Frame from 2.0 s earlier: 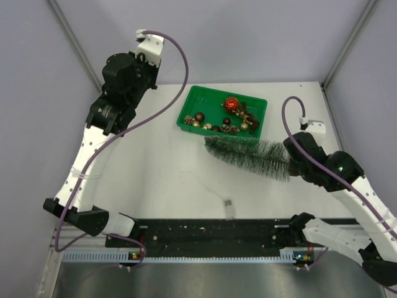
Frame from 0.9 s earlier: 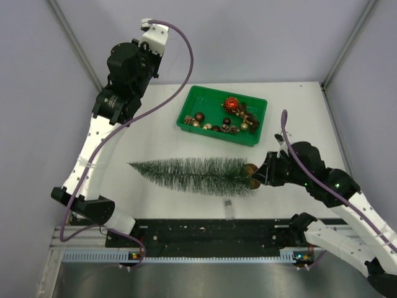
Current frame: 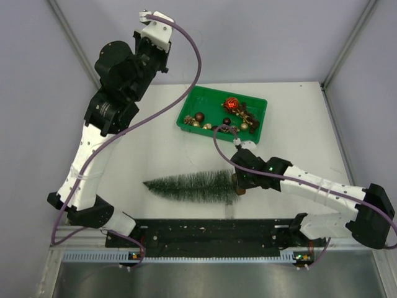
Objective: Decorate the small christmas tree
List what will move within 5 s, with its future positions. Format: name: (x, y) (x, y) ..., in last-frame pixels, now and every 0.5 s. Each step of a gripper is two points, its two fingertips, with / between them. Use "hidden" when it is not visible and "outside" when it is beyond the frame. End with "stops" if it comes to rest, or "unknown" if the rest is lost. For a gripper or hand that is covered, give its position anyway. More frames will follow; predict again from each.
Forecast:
small frosted green christmas tree: (200, 187) (204, 171) (210, 152) (230, 124) (257, 93) (275, 71) (271, 74) (291, 65) (294, 58) (296, 51) (280, 71)
wire string lights with clear battery box: (202, 177) (202, 168) (202, 159) (212, 145) (227, 130) (239, 119) (241, 119) (248, 112) (245, 112) (243, 113) (237, 128)
robot's left gripper: (165, 36)/(166, 36) (162, 22)/(162, 22) (136, 37)/(137, 38) (120, 122)/(120, 122) (136, 151)/(136, 151) (131, 164)/(131, 164) (141, 173)/(141, 173) (140, 174)/(140, 174) (143, 177)/(143, 177) (144, 176)/(144, 176) (135, 169)/(135, 169)
robot's right gripper: (238, 183)/(242, 182) (234, 187)/(238, 186) (242, 170)/(246, 171) (254, 148)/(257, 151) (275, 125)/(278, 128) (292, 120)/(294, 123) (301, 105)/(304, 108) (315, 104)/(318, 108) (328, 107)/(330, 110) (321, 99)/(322, 103) (314, 99)/(315, 101)

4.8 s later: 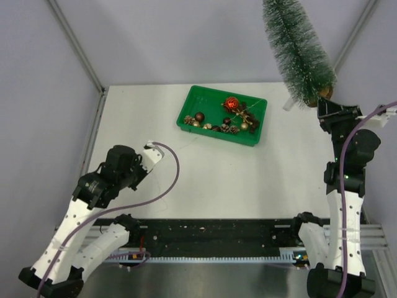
small frosted green christmas tree: (298, 47) (254, 107) (217, 165) (211, 186) (205, 183) (206, 173) (214, 154) (222, 121) (226, 97) (201, 143) (193, 178)
wire string lights with clear battery box: (242, 113) (229, 151) (193, 155) (199, 161) (197, 155) (197, 148) (204, 142) (212, 132) (216, 124) (200, 159) (178, 170)
robot's left gripper: (140, 173)/(140, 173) (141, 155)/(141, 155) (143, 132)/(143, 132) (140, 103)/(140, 103) (147, 69)/(147, 69) (167, 66)/(167, 66) (156, 87)/(156, 87) (163, 141)/(163, 141) (161, 149)/(161, 149) (154, 124)/(154, 124) (152, 110)/(152, 110)
robot's right gripper: (321, 97)/(322, 100) (292, 119)/(293, 119) (271, 153)/(273, 151) (267, 169)/(270, 167) (265, 165)/(268, 164) (244, 166)/(248, 164) (250, 155)/(255, 155) (261, 140)/(264, 142) (262, 133)/(264, 135) (255, 146)/(257, 145) (248, 154)/(251, 152)

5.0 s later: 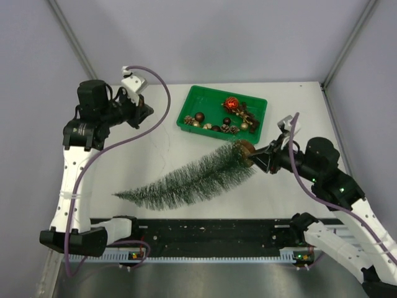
small frosted green christmas tree: (192, 179) (202, 153) (214, 125) (224, 103) (223, 99) (219, 97) (217, 95) (219, 90) (220, 85) (222, 76) (221, 73)
wire string lights with clear battery box: (177, 171) (191, 158) (206, 140) (215, 125) (219, 128) (217, 127) (214, 130) (221, 129) (218, 128) (220, 129) (221, 124)
robot's left gripper: (152, 110)/(152, 110) (155, 113)/(155, 113) (164, 135)/(165, 136) (167, 155)/(170, 162) (166, 152)/(174, 166) (166, 144)/(175, 157) (173, 165)/(176, 172) (173, 173)/(175, 178) (177, 180)/(179, 190) (174, 179)/(177, 192) (175, 181)/(176, 197)
robot's right gripper: (249, 154)/(252, 152) (243, 151)/(247, 149) (256, 136)/(261, 136) (267, 129)/(271, 131) (269, 128)/(273, 130) (266, 129)/(270, 130) (265, 129)/(269, 130) (270, 126)/(273, 127) (269, 126)/(272, 127) (276, 119)/(278, 121) (275, 117)/(278, 118)

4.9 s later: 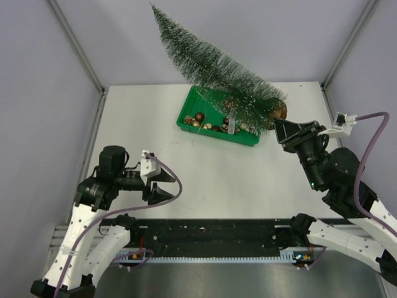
small frosted green christmas tree: (221, 74) (223, 68) (223, 68) (225, 62) (226, 59) (227, 58) (239, 53) (244, 51) (238, 49) (228, 49) (216, 84)
wire string lights with clear battery box: (222, 123) (219, 127) (223, 121) (223, 121) (223, 121) (224, 118) (232, 120) (237, 115) (228, 112) (223, 109) (217, 132)
robot's left gripper: (175, 181)/(176, 196) (177, 176)/(180, 190) (181, 176)/(181, 190) (179, 184)/(178, 199) (179, 180)/(179, 196) (182, 178)/(182, 193) (180, 180)/(180, 197) (182, 172)/(180, 196) (187, 166)/(184, 187) (188, 172)/(188, 185) (187, 175)/(187, 175)
robot's right gripper: (275, 117)/(278, 119) (277, 115)/(280, 116) (278, 114)/(281, 115) (281, 108)/(284, 110) (281, 107)/(284, 109) (281, 107)/(284, 109) (294, 103)/(297, 105) (296, 103)/(299, 105) (285, 104)/(288, 105) (278, 101)/(281, 103) (281, 100)/(283, 102)

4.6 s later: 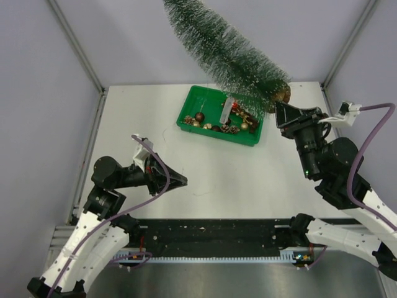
small frosted green christmas tree: (226, 48) (212, 97) (198, 146) (184, 190) (189, 156) (194, 122) (195, 119) (187, 144) (179, 169) (188, 159) (205, 127)
wire string lights with clear battery box: (222, 109) (215, 141) (208, 173) (195, 198) (194, 165) (195, 133) (196, 128) (192, 145) (189, 162) (189, 153) (198, 128)
robot's left gripper: (187, 179)/(187, 181) (185, 169)/(185, 169) (169, 133)/(169, 133) (172, 99)/(172, 99) (183, 106)/(183, 106) (182, 135)/(182, 135) (178, 153)/(178, 153) (161, 132)/(161, 132) (166, 112)/(166, 112) (162, 115)/(162, 115) (159, 137)/(159, 137)
robot's right gripper: (278, 101)/(280, 102) (284, 102)/(287, 104) (301, 133)/(303, 131) (244, 163)/(247, 160) (244, 155)/(249, 155) (235, 142)/(239, 143) (239, 136)/(240, 137) (245, 145)/(246, 143) (248, 156)/(251, 153) (238, 149)/(243, 147) (259, 134)/(264, 135)

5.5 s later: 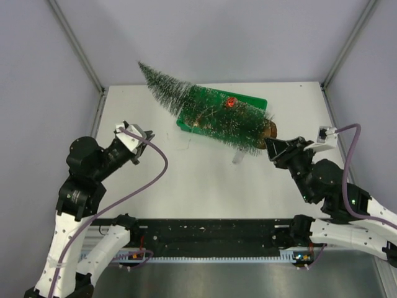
small frosted green christmas tree: (212, 114) (211, 132) (204, 136) (195, 138) (205, 125) (200, 125) (195, 126) (193, 134) (193, 147) (194, 159) (186, 209)
wire string lights with clear battery box: (216, 130) (208, 144) (204, 150) (194, 151) (199, 130) (196, 130) (193, 130) (193, 140) (194, 156) (196, 172) (195, 205)
robot's left gripper: (152, 132)/(154, 134) (159, 125)/(169, 139) (157, 122)/(170, 141) (142, 127)/(158, 140) (136, 123)/(159, 147) (158, 129)/(173, 151) (154, 120)/(172, 138) (153, 119)/(171, 136) (160, 124)/(160, 125) (155, 115)/(155, 115) (164, 117)/(164, 117)
robot's right gripper: (266, 137)/(270, 138) (274, 152)/(277, 152) (258, 154)/(261, 154) (243, 157)/(247, 158) (253, 147)/(257, 148) (251, 145)/(255, 146) (247, 146)/(251, 147) (246, 158)/(249, 158) (246, 162)/(248, 162) (240, 169)/(242, 168) (246, 176)/(247, 173)

